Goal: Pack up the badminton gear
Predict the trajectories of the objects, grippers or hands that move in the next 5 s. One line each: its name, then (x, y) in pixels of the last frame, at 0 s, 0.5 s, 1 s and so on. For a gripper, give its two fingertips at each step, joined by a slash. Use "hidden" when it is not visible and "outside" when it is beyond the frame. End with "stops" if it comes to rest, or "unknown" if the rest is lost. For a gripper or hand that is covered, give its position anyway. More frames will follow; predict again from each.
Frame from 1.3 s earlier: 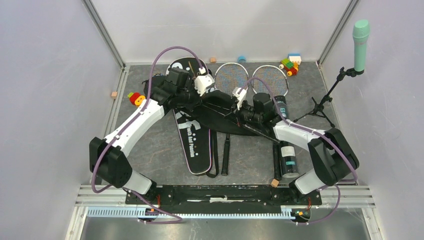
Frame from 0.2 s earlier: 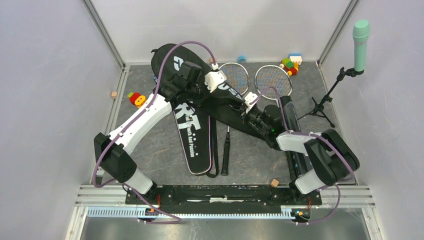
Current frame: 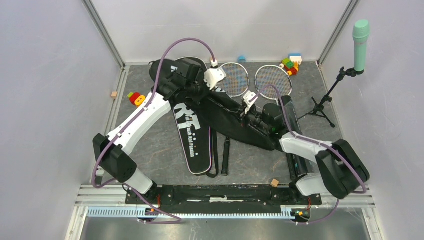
black Crossway racket bag: (209, 103) (209, 110) (209, 117) (209, 124) (209, 127) (209, 127) (206, 127) (202, 126) (201, 124) stops
dark-shafted badminton racket: hidden hidden hidden (211, 127) (211, 127) (211, 127) (208, 126) (202, 123) stops
robot's left gripper: (208, 94)/(208, 94) (208, 102)/(208, 103) (190, 114)/(207, 122) (167, 129)/(185, 124) (177, 132)/(191, 122) (183, 126)/(185, 124) (186, 127)/(186, 127) (190, 129)/(190, 129) (191, 128)/(191, 128) (184, 127)/(184, 127) (184, 124)/(184, 124)
robot's right gripper: (230, 110)/(230, 110) (230, 126)/(230, 126) (227, 135)/(227, 135) (226, 135)/(226, 135) (225, 135)/(225, 135) (225, 135)/(225, 135) (218, 132)/(218, 132) (218, 123)/(221, 119) (226, 119)/(232, 111) (242, 129)/(253, 116) (267, 124)/(282, 124)

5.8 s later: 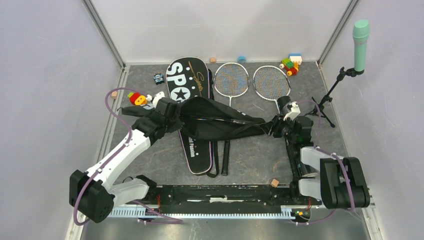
black Crossway racket bag: (203, 119) (198, 119) (196, 116) (199, 119) (202, 121) (202, 121) (209, 120) (217, 120) (217, 123) (207, 131) (202, 133)
dark-shafted badminton racket: (203, 119) (199, 117) (197, 116) (201, 118) (203, 120) (203, 120) (210, 117) (217, 116) (218, 120) (211, 130) (209, 133)
robot's left gripper: (182, 123)/(182, 123) (179, 121)/(179, 121) (178, 117)/(178, 117) (186, 118)/(186, 118) (187, 121)/(187, 121) (187, 122)/(187, 122) (183, 122)/(183, 122) (184, 122)/(184, 122) (193, 114)/(210, 114) (217, 131)/(226, 148) (235, 140)/(238, 160)
robot's right gripper: (259, 125)/(265, 125) (257, 130)/(260, 130) (251, 147)/(255, 146) (259, 138)/(275, 132) (256, 127)/(273, 118) (218, 117)/(231, 104) (244, 112)/(259, 103) (259, 119)/(264, 116) (250, 124)/(250, 124) (245, 125)/(245, 125) (245, 126)/(245, 126)

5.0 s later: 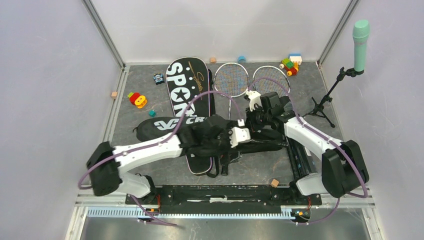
black Crossway racket bag: (202, 133) (203, 131) (206, 128) (209, 125) (209, 124) (207, 123) (206, 124) (206, 124) (207, 122) (200, 123) (187, 131)
dark-shafted badminton racket: (209, 133) (209, 132) (210, 129) (211, 126) (211, 125) (210, 125) (209, 125) (209, 125) (209, 123) (205, 124) (195, 130)
robot's left gripper: (234, 140)/(238, 160) (234, 139)/(236, 155) (233, 128)/(235, 144) (241, 126)/(242, 136) (241, 128)/(241, 132) (237, 129)/(238, 131) (235, 129)/(235, 131) (235, 129)/(236, 131) (235, 123)/(236, 126) (222, 121)/(223, 123) (215, 123)/(219, 130)
robot's right gripper: (245, 126)/(245, 126) (243, 128)/(243, 128) (247, 127)/(247, 127) (247, 128)/(247, 128) (254, 119)/(259, 116) (249, 117)/(259, 111) (248, 126)/(258, 120) (266, 129)/(273, 126) (280, 126)/(280, 126) (314, 129)/(314, 129) (266, 123)/(278, 121)

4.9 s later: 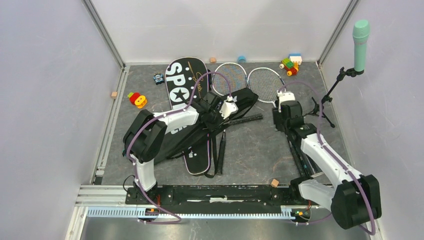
robot's left gripper: (216, 124)/(218, 128) (220, 114)/(228, 130) (207, 101)/(221, 114) (213, 103)/(224, 114) (221, 105)/(221, 105) (226, 102)/(226, 102) (225, 103)/(225, 103) (228, 106)/(228, 106) stops
robot's right gripper: (277, 123)/(287, 121) (253, 128)/(264, 130) (250, 124)/(258, 129) (248, 113)/(252, 119) (246, 109)/(246, 109) (242, 117)/(245, 120) (247, 127)/(252, 131) (242, 110)/(245, 113) (244, 115)/(248, 118) (246, 107)/(248, 110) (229, 106)/(229, 106)

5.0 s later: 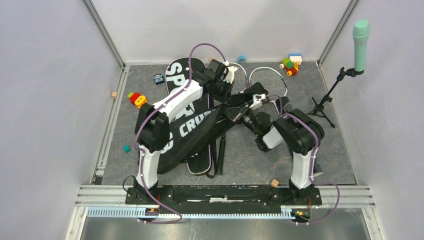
black Crossway racket bag: (193, 127) (195, 126) (193, 126) (193, 126) (193, 126) (192, 127) (191, 127) (179, 136) (161, 145) (146, 152) (144, 147)
white badminton racket: (227, 111) (227, 111) (227, 111) (227, 111) (227, 111) (227, 111) (227, 111) (226, 112) (222, 113) (219, 115) (219, 115)
dark-shafted badminton racket: hidden hidden (199, 126) (199, 126) (199, 126) (198, 126) (197, 127) (185, 134) hidden hidden (152, 148)
robot's left gripper: (231, 104)/(231, 104) (234, 102)/(234, 102) (230, 100)/(230, 100) (231, 101)/(231, 101) (231, 102)/(231, 102) (231, 102)/(231, 102) (230, 103)/(230, 103) (223, 109)/(223, 109) (222, 111)/(222, 111) (238, 100)/(238, 100) (218, 96)/(233, 100)
robot's right gripper: (223, 109)/(223, 109) (225, 110)/(228, 111) (255, 106)/(264, 107) (261, 97)/(273, 98) (258, 100)/(269, 100) (260, 95)/(272, 95) (255, 96)/(265, 96) (241, 93)/(249, 94) (230, 99)/(237, 99) (217, 125)/(223, 123) (225, 125)/(234, 111)

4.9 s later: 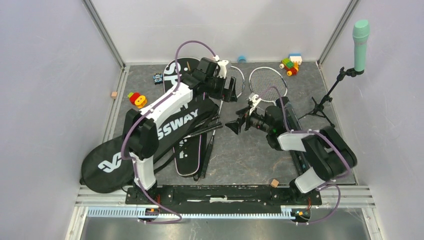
black Crossway racket bag: (144, 147) (144, 147) (144, 148) (152, 137) (176, 106) (197, 109) (214, 114) (212, 118) (213, 122) (219, 119) (218, 120)
white badminton racket: (219, 115) (219, 115) (219, 115) (224, 116) (239, 119) (243, 120) stops
dark-shafted badminton racket: (152, 148) (152, 148) (152, 148) (159, 137) (180, 106) hidden hidden hidden (213, 123) (219, 121) (218, 121)
robot's left gripper: (222, 96)/(237, 100) (153, 117)/(172, 110) (138, 135)/(153, 122) (138, 136)/(152, 122) (154, 118)/(168, 110) (177, 113)/(190, 107) (200, 128)/(214, 125) (212, 129)/(215, 128) (215, 128)/(215, 128) stops
robot's right gripper: (225, 124)/(235, 113) (198, 134)/(194, 116) (180, 138)/(171, 122) (175, 131)/(175, 130) (194, 116)/(194, 116) (216, 121)/(216, 121) (226, 125)/(226, 125) (227, 126)/(230, 126) (233, 123)/(244, 114) (236, 156)/(244, 144) (235, 142)/(235, 142)

